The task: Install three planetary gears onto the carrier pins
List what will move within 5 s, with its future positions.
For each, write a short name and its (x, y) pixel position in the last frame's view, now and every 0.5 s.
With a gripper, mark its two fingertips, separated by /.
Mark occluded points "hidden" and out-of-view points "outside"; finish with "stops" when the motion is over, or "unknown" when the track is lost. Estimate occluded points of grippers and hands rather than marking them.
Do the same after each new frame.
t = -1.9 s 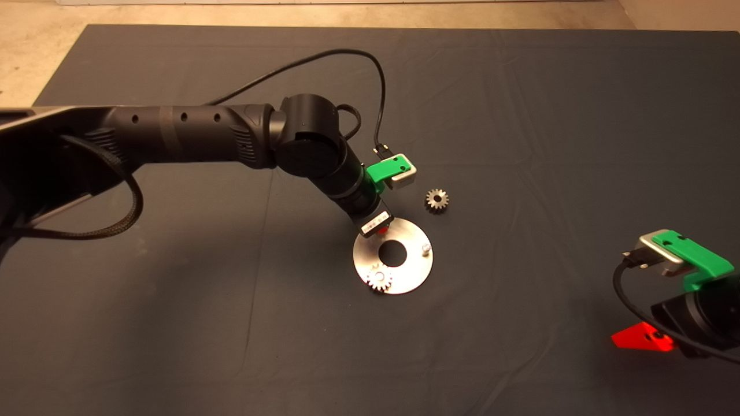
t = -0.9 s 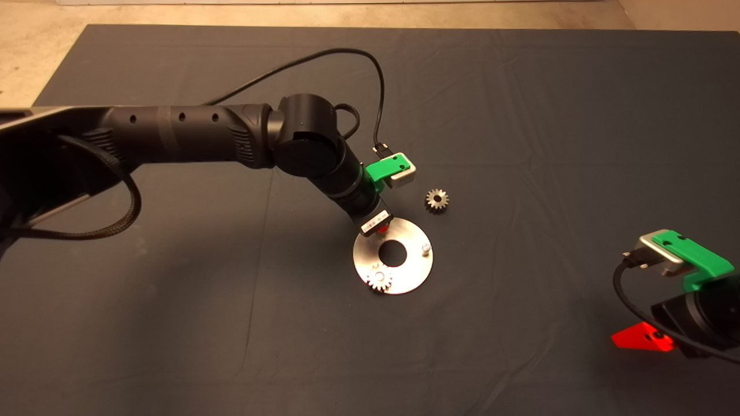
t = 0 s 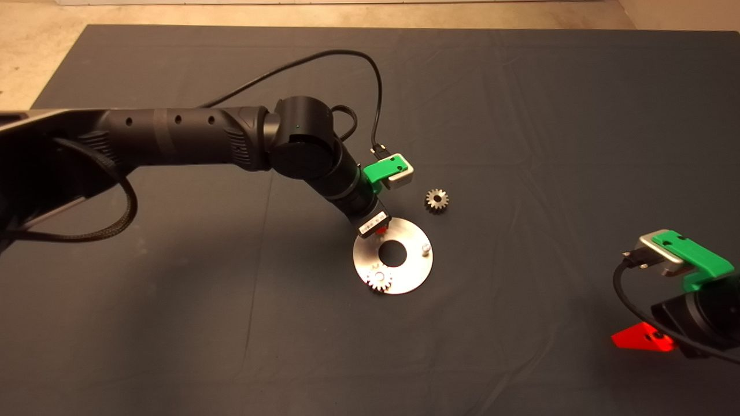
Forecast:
robot's left gripper: (372, 215)/(382, 227) (372, 214)/(383, 228) (347, 213)/(361, 230) (231, 255)/(247, 273) (191, 332)/(214, 353) (177, 342)/(202, 363) (186, 341)/(211, 363) stops
robot's right gripper: (620, 340)/(673, 321) (620, 340)/(673, 321) (620, 340)/(673, 321) (589, 316)/(639, 297) (507, 259)/(547, 244) (450, 234)/(486, 216) (456, 209)/(493, 191) (450, 208)/(486, 189) (427, 211)/(462, 192) (428, 224)/(462, 205) (428, 217)/(462, 199)

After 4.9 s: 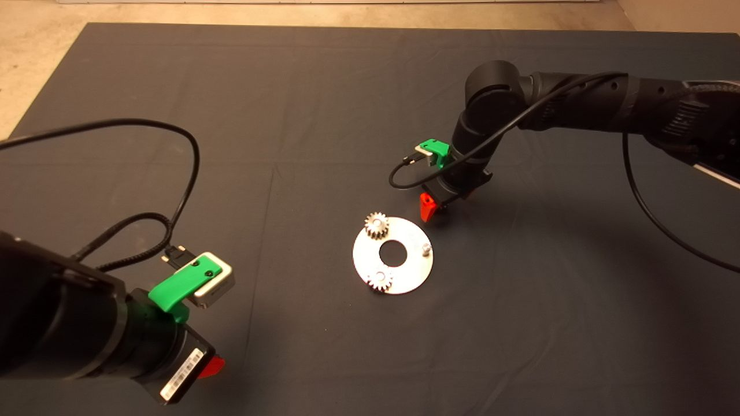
small metal gear: hidden hidden (437, 201) (437, 201) (437, 201) (437, 201) (439, 204) (448, 209) (463, 216) (465, 225) (450, 233)
robot's left gripper: (189, 343)/(214, 364) (185, 344)/(211, 364) (181, 344)/(207, 364) (174, 345)/(200, 364) (174, 345)/(201, 364) (172, 345)/(199, 364) (171, 346)/(198, 364) (171, 346)/(198, 364) (175, 346)/(202, 364) stops
robot's right gripper: (428, 218)/(462, 200) (419, 212)/(452, 194) (423, 209)/(450, 195) (425, 208)/(449, 196) (427, 208)/(446, 197) (430, 207)/(445, 198) (431, 208)/(445, 200) (441, 222)/(453, 213) (468, 224)/(480, 213) (465, 231)/(477, 219) (449, 238)/(461, 225)

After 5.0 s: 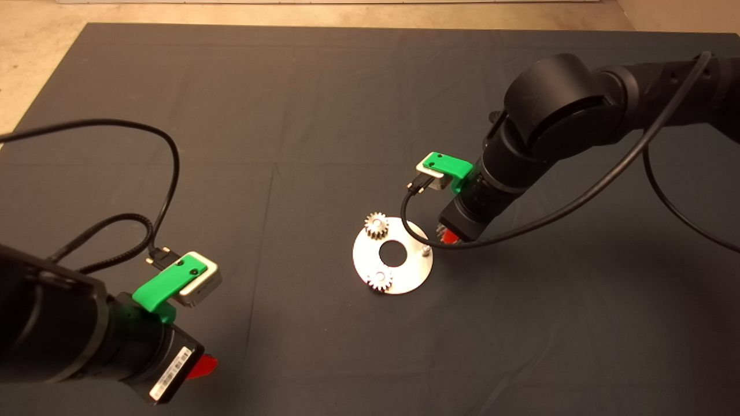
small metal gear: (450, 233) (438, 248) (430, 244) (425, 242) stops
robot's right gripper: (449, 238)/(461, 225) (438, 251)/(450, 238) (433, 250)/(444, 237) (425, 249)/(437, 237) stops

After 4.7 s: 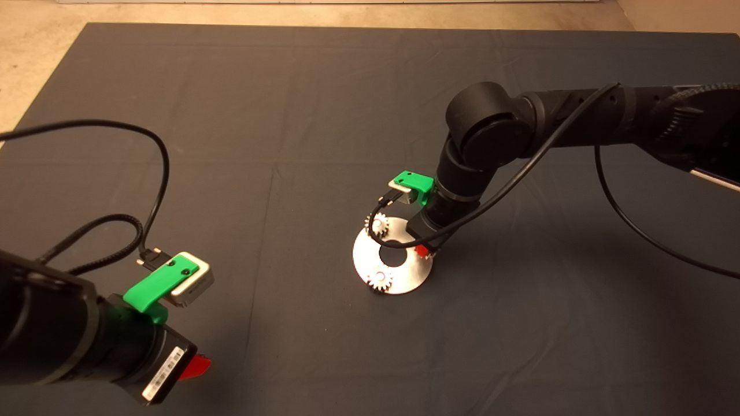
robot's right gripper: (424, 252)/(436, 241) (423, 251)/(435, 240) (423, 248)/(435, 238) (423, 248)/(435, 237) (423, 249)/(435, 239) (423, 250)/(435, 240) (423, 258)/(435, 247) (424, 257)/(436, 247) (424, 257)/(436, 246) (423, 263)/(437, 249) (425, 268)/(444, 250)

